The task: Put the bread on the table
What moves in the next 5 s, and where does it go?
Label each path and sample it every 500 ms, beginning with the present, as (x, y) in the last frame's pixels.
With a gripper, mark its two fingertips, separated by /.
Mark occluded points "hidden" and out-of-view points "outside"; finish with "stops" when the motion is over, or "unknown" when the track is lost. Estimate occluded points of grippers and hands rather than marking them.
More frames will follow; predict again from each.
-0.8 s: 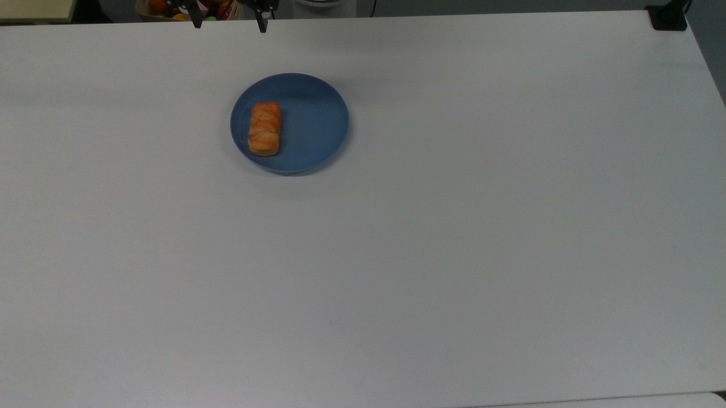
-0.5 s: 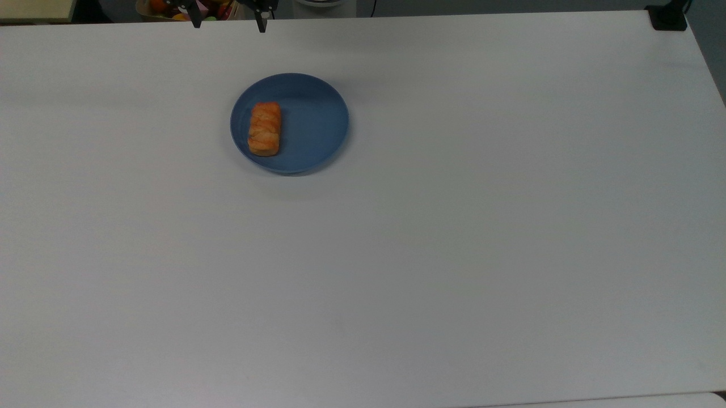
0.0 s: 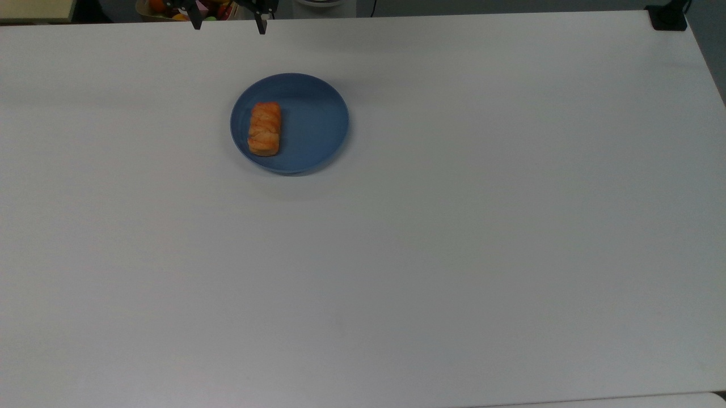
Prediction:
golden bread roll: (264, 129) (264, 129) (265, 129) (269, 129) (267, 122) (254, 90) (163, 91) (104, 129) (57, 178) (52, 220) (49, 228)
gripper: (204, 28)/(262, 35) (222, 92)/(274, 97) (245, 122)/(292, 126) (258, 135)/(285, 137) (268, 129)/(276, 129) (251, 87)/(258, 87) (163, 81)/(170, 82) (103, 120)/(109, 120) (53, 167)/(59, 169) (49, 211)/(55, 212) (26, 217)/(71, 229)

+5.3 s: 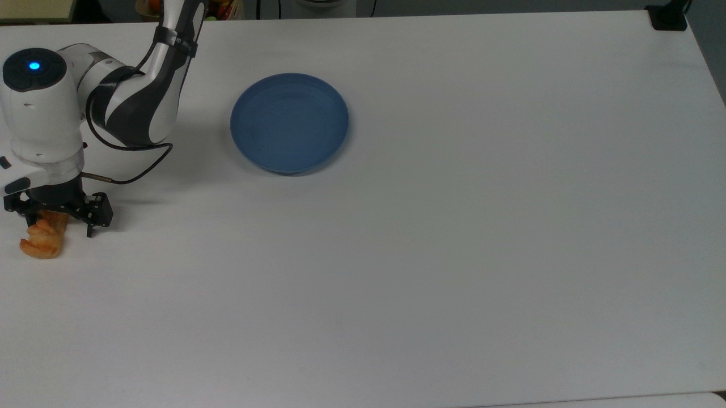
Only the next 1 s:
gripper: (29, 219)/(83, 232) (30, 221)/(84, 233) outside/(52, 205)

